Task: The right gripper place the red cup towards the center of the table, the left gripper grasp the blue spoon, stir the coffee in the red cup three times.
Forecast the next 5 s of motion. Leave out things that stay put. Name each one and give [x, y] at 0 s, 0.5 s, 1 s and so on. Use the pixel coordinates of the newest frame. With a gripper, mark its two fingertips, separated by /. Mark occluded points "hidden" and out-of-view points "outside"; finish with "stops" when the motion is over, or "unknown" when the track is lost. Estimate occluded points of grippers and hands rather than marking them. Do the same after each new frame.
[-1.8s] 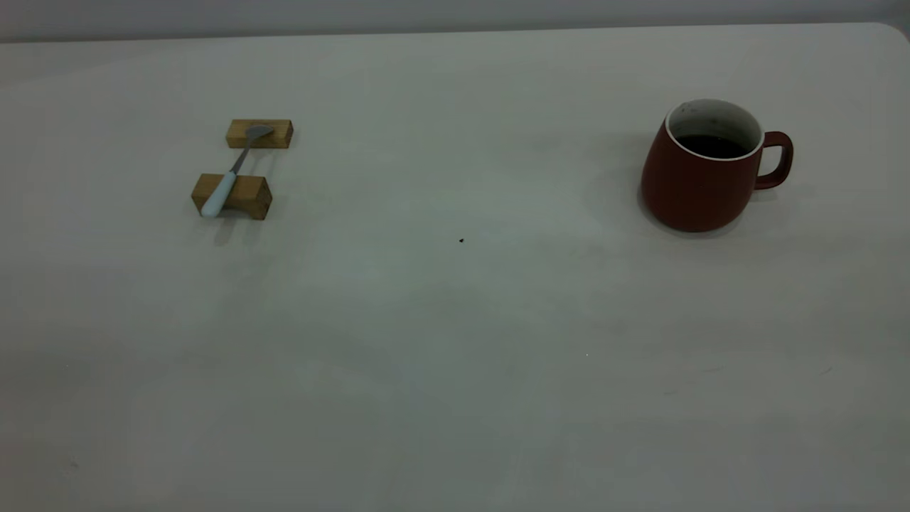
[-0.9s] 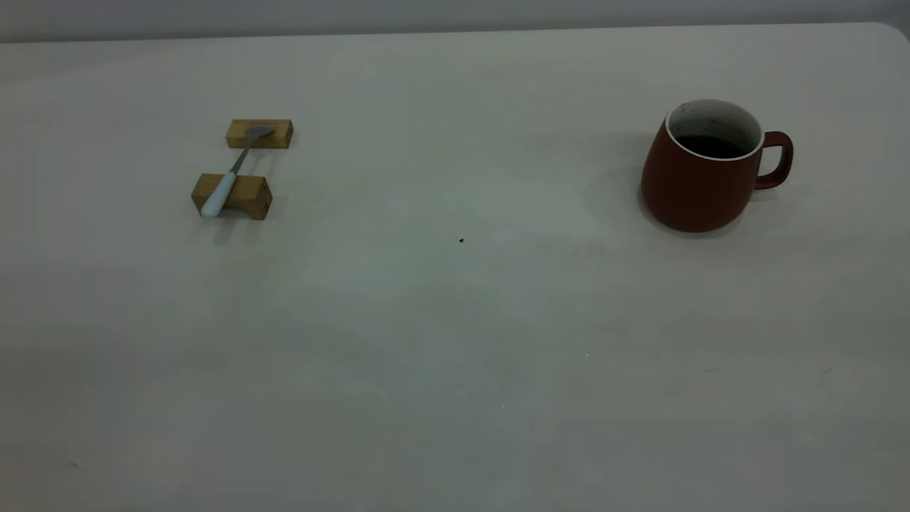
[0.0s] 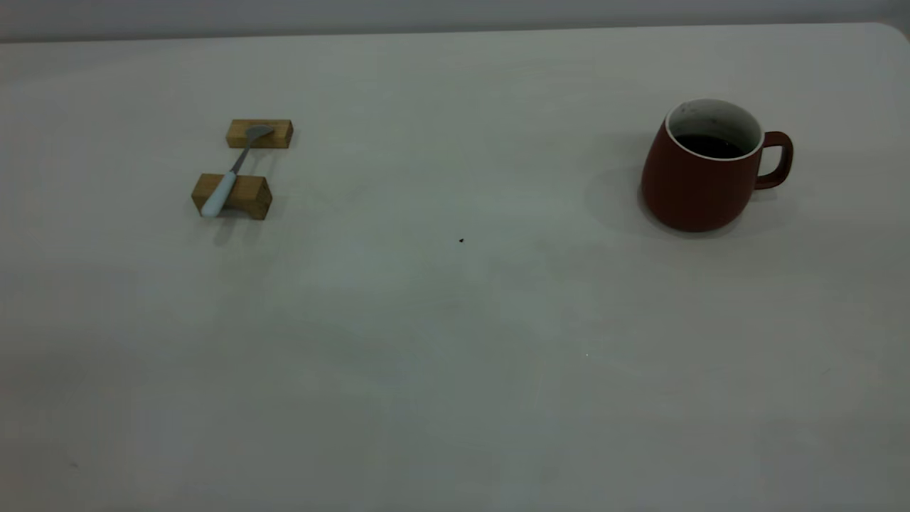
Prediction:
red cup: [708, 166] [708, 166] [708, 166] [708, 166] [708, 166] [680, 166] [608, 174] [537, 184] [527, 181] [518, 178] [518, 178]
robot's right gripper: outside outside [879, 97]/outside [810, 125]/[822, 71] [787, 181]/[779, 128] [743, 178]/[732, 124] [658, 190]/[650, 135] [570, 198]/[580, 144] [563, 101]/[598, 57] outside outside

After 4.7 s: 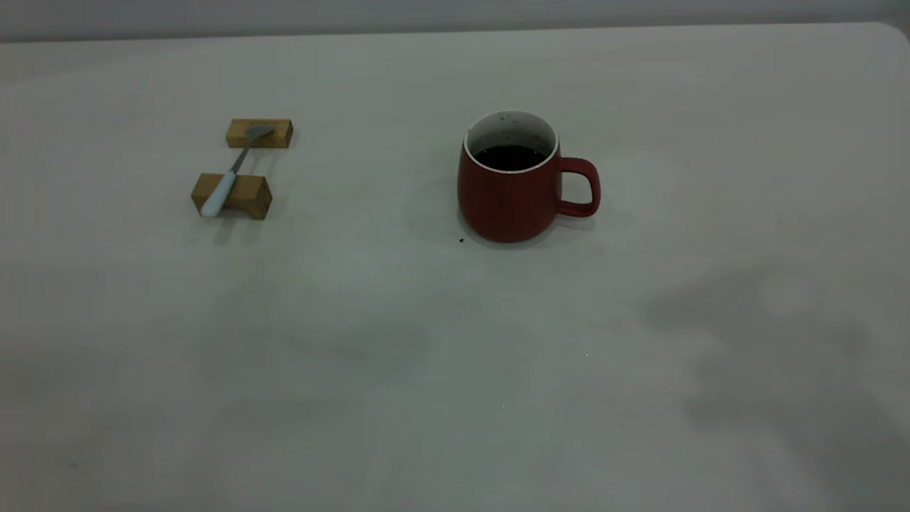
robot's left gripper: outside outside outside outside outside outside outside outside [49, 98]/[121, 81] [144, 183]/[210, 181] [192, 214]/[245, 214]

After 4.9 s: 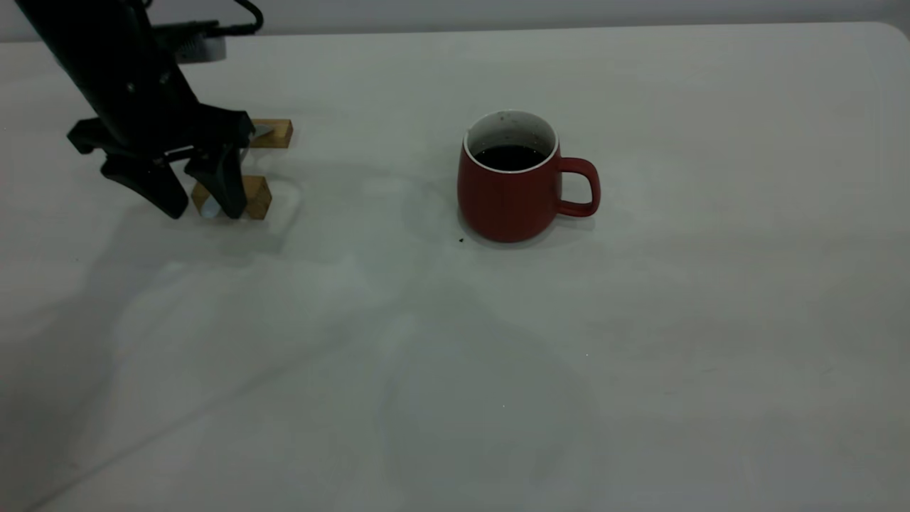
blue-handled spoon: [235, 172] [260, 128] [319, 73] [465, 10] [503, 63] [519, 106] [510, 130] [509, 142] [515, 141] [514, 133] [504, 138]
robot's left gripper: [183, 211]/[241, 211] [226, 220]/[241, 219] [327, 91]/[340, 80] outside outside [555, 58]/[556, 49] [552, 93]/[552, 86] [555, 91]/[556, 85] [558, 82]/[559, 74] [538, 104]/[541, 96] [564, 126]/[568, 118]

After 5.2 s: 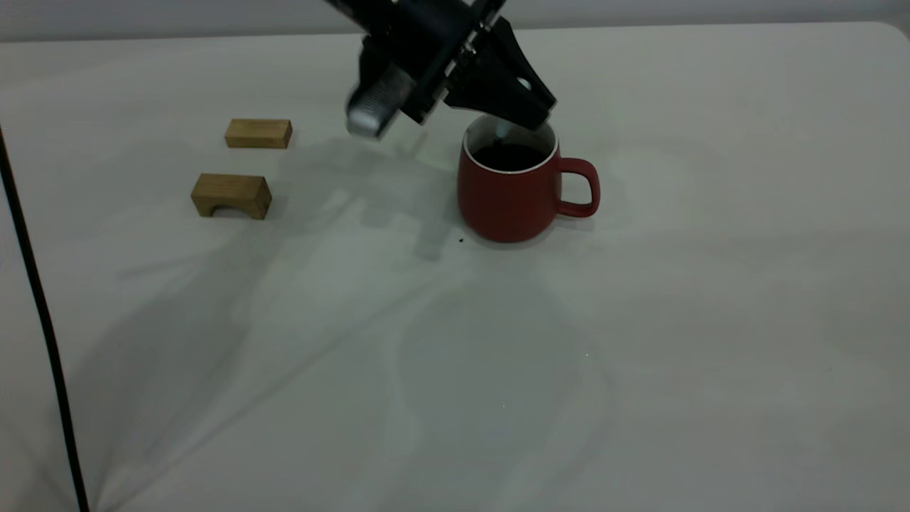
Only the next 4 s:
blue-handled spoon: [499, 145] [518, 146] [530, 158] stops
robot's left gripper: [539, 124]/[544, 116] [514, 117]/[524, 101] [487, 122]/[511, 92] outside outside outside outside outside outside

